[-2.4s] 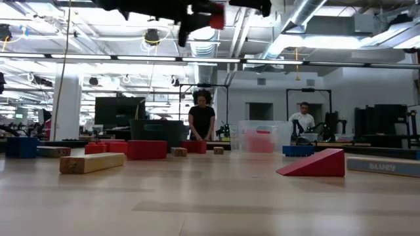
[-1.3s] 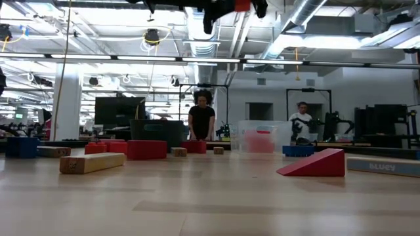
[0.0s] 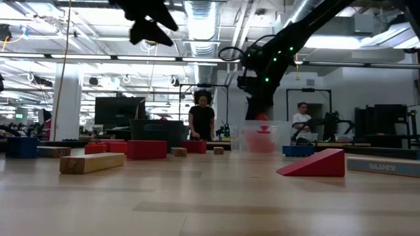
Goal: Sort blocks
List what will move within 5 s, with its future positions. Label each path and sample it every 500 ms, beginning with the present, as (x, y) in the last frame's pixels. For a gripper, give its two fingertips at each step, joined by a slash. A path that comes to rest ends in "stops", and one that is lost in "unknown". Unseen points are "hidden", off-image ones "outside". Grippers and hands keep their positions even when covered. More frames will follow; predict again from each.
small red block: (262, 122) (261, 133) (260, 139) stops
dark red block: (112, 146) (112, 146) (112, 146) (112, 146) (112, 146) (112, 146) (110, 130) (91, 102) (1, 35) hidden hidden
robot's left gripper: (172, 43)/(177, 30) (132, 48)/(136, 34) (107, 87)/(113, 82) (112, 119)/(119, 118) (106, 130)/(114, 128) (106, 142)/(115, 143) (110, 153)/(115, 155) (84, 108)/(86, 102) outside outside outside
robot's right gripper: (246, 123)/(247, 123) (250, 133)/(250, 133) (248, 109)/(250, 109) (250, 41)/(253, 46) (262, 31)/(264, 37) (257, 25)/(259, 33) (256, 24)/(259, 32) (256, 24)/(259, 32) (256, 24)/(258, 31) (253, 24)/(256, 30) (252, 21)/(254, 27)

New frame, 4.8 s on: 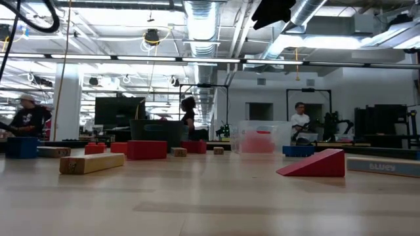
large blue block: (22, 147) (22, 147) (22, 147) (22, 147) (22, 147) (25, 138) (64, 114) (125, 83) (163, 79) (167, 116) hidden
robot's left gripper: outside outside (23, 75)/(10, 66) (46, 107)/(22, 103) (36, 137)/(8, 137) (21, 148)/(6, 149) (84, 95)/(81, 92) (162, 59)/(164, 53) (163, 90)/(167, 88) (168, 118)/(170, 118) (165, 128)/(168, 127)
robot's right gripper: (252, 22)/(254, 28) (252, 20)/(254, 27) (249, 17)/(251, 24) (247, 12)/(250, 20) (247, 12)/(249, 20) (247, 12)/(249, 20) (261, 26)/(263, 32) (266, 28)/(267, 35) (254, 12)/(254, 21) (258, 4)/(259, 15) (259, 1)/(262, 13)

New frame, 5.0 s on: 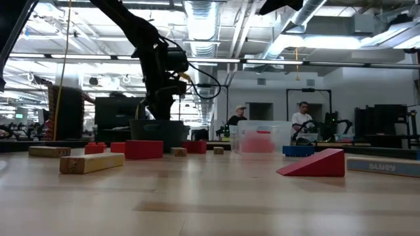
robot's left gripper: (165, 128)/(168, 127) (150, 93)/(153, 89) (145, 93)/(155, 82) (143, 131)/(162, 125) (133, 151)/(150, 153) (131, 154)/(137, 153) (69, 39)/(72, 22) outside outside outside outside
robot's right gripper: (259, 1)/(262, 13) (259, 2)/(262, 14) (247, 4)/(250, 13) outside/(253, 7) outside/(254, 6) outside/(255, 6) outside/(275, 3) (265, 2)/(267, 9) (262, 2)/(264, 9) stops

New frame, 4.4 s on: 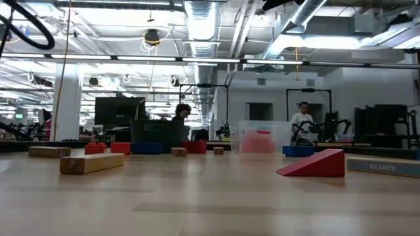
printed wooden block: (50, 152) (50, 152) (50, 152) (50, 152) (50, 152) (62, 141) (126, 87) (201, 14) hidden hidden hidden
robot's left gripper: outside outside (31, 84)/(19, 77) (55, 124)/(39, 122) (48, 149)/(25, 149) (44, 152)/(34, 152) (121, 96)/(121, 91) (205, 21)/(206, 12) outside outside (228, 2)/outside
robot's right gripper: (262, 2)/(264, 9) (262, 2)/(263, 9) outside/(255, 1) outside/(250, 0) outside outside outside/(254, 7) outside outside outside outside

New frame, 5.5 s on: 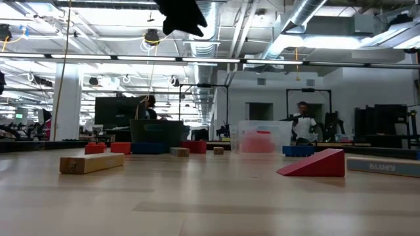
robot's left gripper: (203, 35)/(206, 27) (191, 52)/(198, 43) (191, 52)/(197, 44) (189, 50)/(196, 41) (185, 46)/(190, 37) (186, 45)/(192, 37) (186, 45)/(192, 37) (182, 48)/(187, 40) (166, 48)/(171, 41) (160, 33)/(165, 24) (155, 35)/(158, 26)
robot's right gripper: outside outside outside outside outside outside (381, 85)/(387, 94) (389, 121)/(384, 123) outside/(411, 136) (419, 138)/(415, 136) outside

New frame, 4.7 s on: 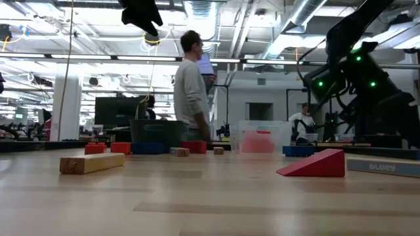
small blue block: (419, 155) (419, 155) hidden hidden (391, 137) (294, 62) (236, 10) hidden hidden (196, 1) (164, 69)
robot's left gripper: (157, 35)/(162, 25) (155, 35)/(157, 25) (150, 26)/(152, 16) (145, 20)/(148, 10) (157, 27)/(160, 18) (193, 34)/(198, 26) (207, 1)/outside outside outside outside (160, 81)/(163, 80)
robot's right gripper: outside outside outside outside (400, 142)/(398, 142) (251, 48)/(253, 54) outside/(236, 5) outside outside outside outside/(229, 16)

